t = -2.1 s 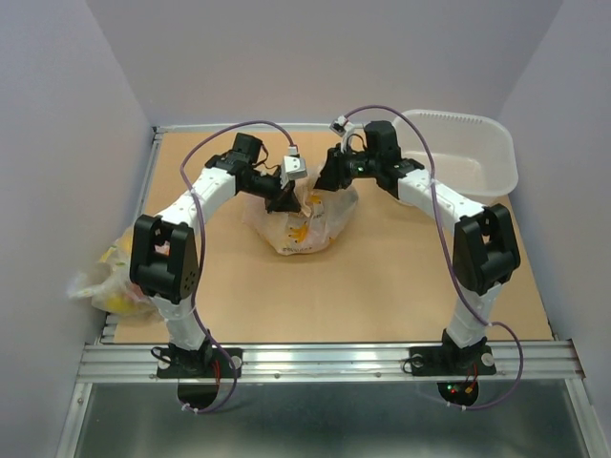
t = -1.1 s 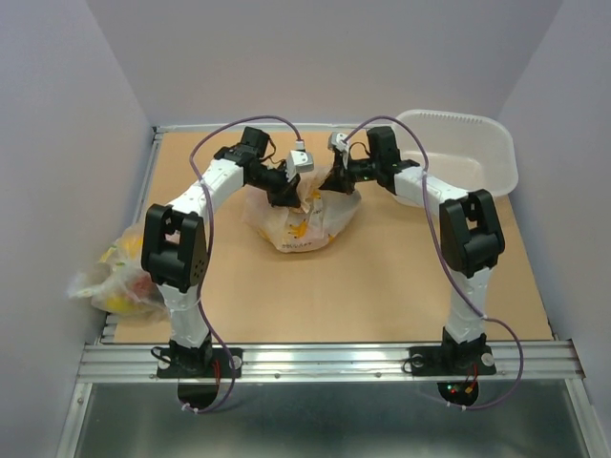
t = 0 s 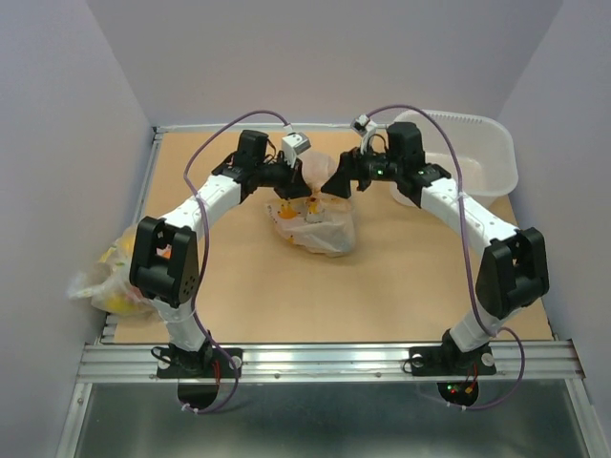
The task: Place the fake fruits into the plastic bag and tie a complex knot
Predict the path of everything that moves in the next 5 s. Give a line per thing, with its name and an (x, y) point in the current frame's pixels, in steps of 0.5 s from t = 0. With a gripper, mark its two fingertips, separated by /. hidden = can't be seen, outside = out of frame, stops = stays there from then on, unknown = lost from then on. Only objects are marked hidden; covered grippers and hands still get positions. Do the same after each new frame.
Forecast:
translucent peach plastic bag with fake fruits: (312, 209) (312, 211) (312, 212) (313, 214) (319, 214) (318, 210) (320, 210) (321, 211) (317, 210) (321, 215) (323, 219)
robot's left gripper: (312, 193)/(312, 193) (313, 192)/(313, 192) (308, 195)/(308, 195) (315, 204)/(315, 204) (325, 211)/(325, 211) (319, 208)/(319, 208) (322, 206)/(322, 206) (334, 198)/(334, 198) (329, 203)/(329, 203) (333, 207)/(333, 207) (335, 209)/(335, 209)
robot's right gripper: (320, 189)/(335, 177) (310, 194)/(326, 174) (326, 196)/(326, 196) (318, 201)/(318, 201) (313, 211)/(323, 206) (347, 170)/(349, 169) (328, 206)/(337, 203) (317, 214)/(326, 213) (328, 199)/(336, 199) (335, 195)/(337, 195) (317, 190)/(323, 190)

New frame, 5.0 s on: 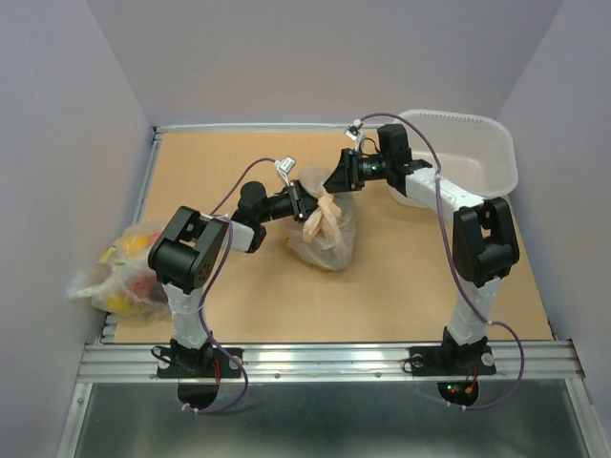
robot's left gripper: (335, 209)/(335, 209) (335, 209)/(335, 209) (336, 209)/(336, 209) (340, 210)/(340, 210) (338, 207)/(338, 207) (337, 207)/(337, 207) (337, 208)/(337, 208) (340, 204)/(340, 204) (343, 193)/(343, 193) (344, 205)/(344, 205) (348, 211)/(348, 211)
robot's right gripper: (319, 190)/(324, 191) (347, 183)/(353, 183) (336, 204)/(340, 204) (324, 221)/(331, 221) (305, 202)/(311, 202) (319, 208)/(326, 208) (337, 197)/(339, 197) (333, 192)/(333, 192) (333, 206)/(339, 207) (316, 201)/(322, 202) (330, 211)/(338, 211)

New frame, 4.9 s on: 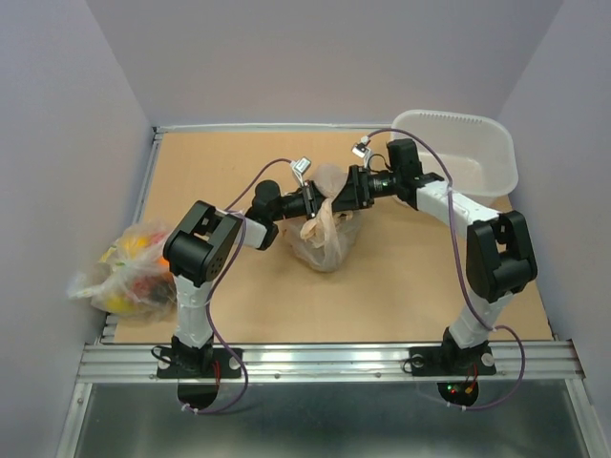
robot's left gripper: (347, 210)/(347, 210) (348, 211)/(348, 211) (348, 211)/(348, 211) (348, 211)/(348, 211) (348, 211)/(348, 211) (334, 204)/(336, 203) (285, 189)/(294, 201) (309, 226)/(314, 245) (313, 232)/(319, 247) (312, 227)/(318, 243) (301, 222)/(301, 222)
robot's right gripper: (328, 209)/(334, 209) (347, 218)/(357, 216) (351, 220)/(356, 219) (345, 214)/(350, 213) (345, 216)/(346, 215) (346, 216)/(346, 216) (346, 216)/(346, 216) (346, 216)/(346, 216) (347, 216)/(347, 216) (347, 217)/(347, 217) (355, 218)/(355, 218)

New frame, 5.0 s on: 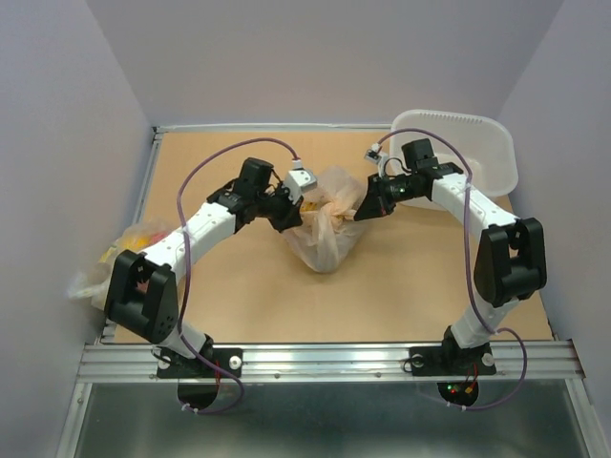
translucent peach plastic bag with fake fruits: (327, 219) (320, 219) (319, 219) (319, 219) (322, 219) (323, 219) (317, 215) (309, 208) (308, 213) (308, 216) (305, 225)
robot's left gripper: (301, 222)/(301, 222) (262, 210)/(262, 210) (263, 213)/(265, 214) (268, 209)/(278, 216) (266, 213)/(276, 221) (273, 207)/(280, 212) (283, 204)/(283, 204) (256, 204)/(256, 204) (253, 213)/(253, 213) (244, 206)/(244, 206) (238, 221)/(238, 221)
robot's right gripper: (355, 218)/(355, 218) (381, 213)/(381, 213) (383, 215)/(392, 211) (366, 215)/(377, 201) (369, 212)/(369, 212) (371, 211)/(371, 211) (371, 211)/(371, 211) (366, 204)/(366, 204) (369, 217)/(369, 217) (370, 208)/(370, 208) (371, 221)/(371, 221)

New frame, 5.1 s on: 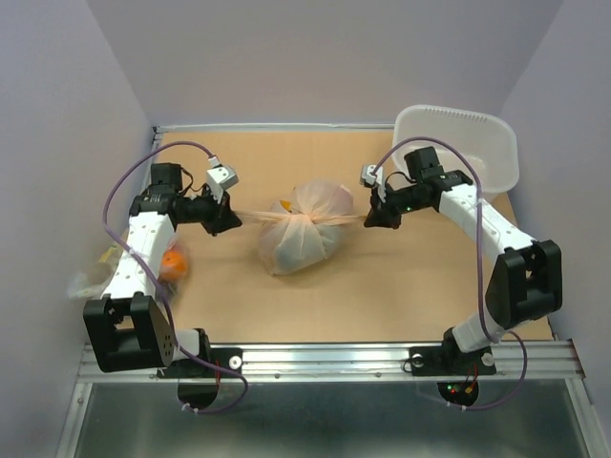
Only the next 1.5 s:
translucent peach plastic bag with fake fruits: (305, 227) (301, 240) stops
robot's left gripper: (238, 222)/(238, 222) (238, 229)/(241, 233) (214, 174)/(237, 197) (208, 153)/(237, 163)
robot's right gripper: (370, 225)/(370, 225) (372, 243)/(373, 238) (365, 220)/(376, 196) (341, 176)/(361, 165)

